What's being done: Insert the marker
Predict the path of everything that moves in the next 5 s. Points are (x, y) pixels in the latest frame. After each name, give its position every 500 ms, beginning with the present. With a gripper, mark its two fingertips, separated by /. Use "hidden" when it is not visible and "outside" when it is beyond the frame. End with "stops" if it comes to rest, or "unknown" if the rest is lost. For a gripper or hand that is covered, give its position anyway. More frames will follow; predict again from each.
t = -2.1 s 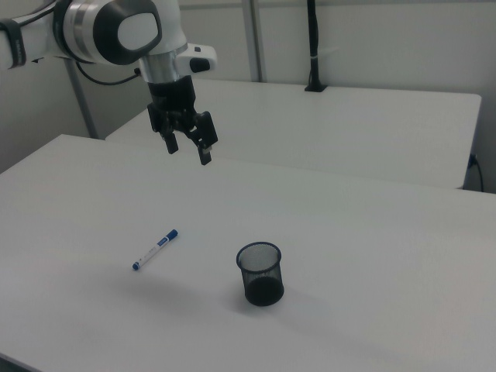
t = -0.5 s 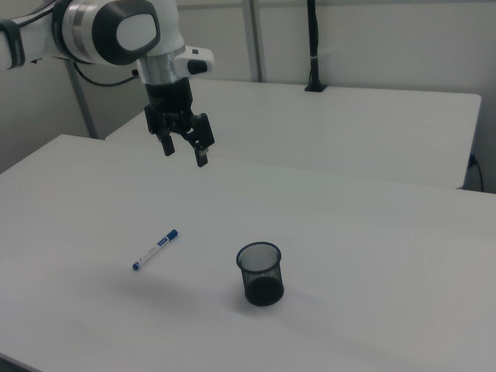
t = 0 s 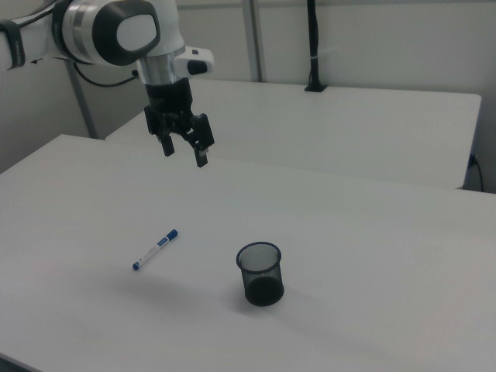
blue and white marker: (155, 250) (155, 250) (155, 250) (155, 250) (155, 250) (155, 250) (157, 250) (168, 234) (188, 220) (224, 221) (259, 223)
gripper: (203, 165)/(172, 155) (202, 165)/(172, 156) (202, 178)/(170, 169) (194, 199)/(165, 190) (181, 228)/(156, 221) (180, 242)/(162, 237) (174, 243)/(165, 241) (174, 241)/(169, 240) (200, 190)/(195, 188) (275, 136)/(270, 134) (296, 189)/(290, 187)

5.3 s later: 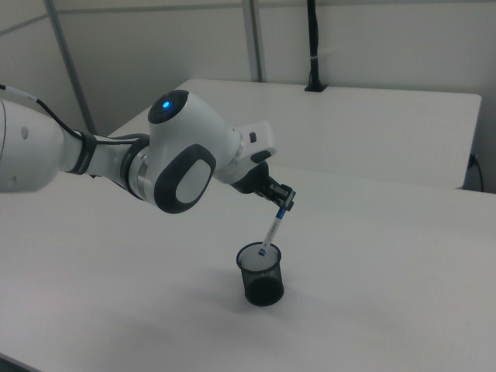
blue and white marker: (277, 224) (277, 231) (277, 232) (277, 231) (275, 230) (268, 230) (261, 231) (263, 246) (264, 261) (264, 265) (264, 265)
gripper: (291, 206)/(285, 204) (289, 211)/(284, 208) (290, 214)/(285, 211) (290, 213)/(284, 210) (290, 211)/(285, 209) (286, 206)/(280, 204) (272, 213)/(267, 210) (276, 210)/(270, 208) (291, 216)/(263, 205) (283, 205)/(255, 189) (200, 179)/(172, 168)

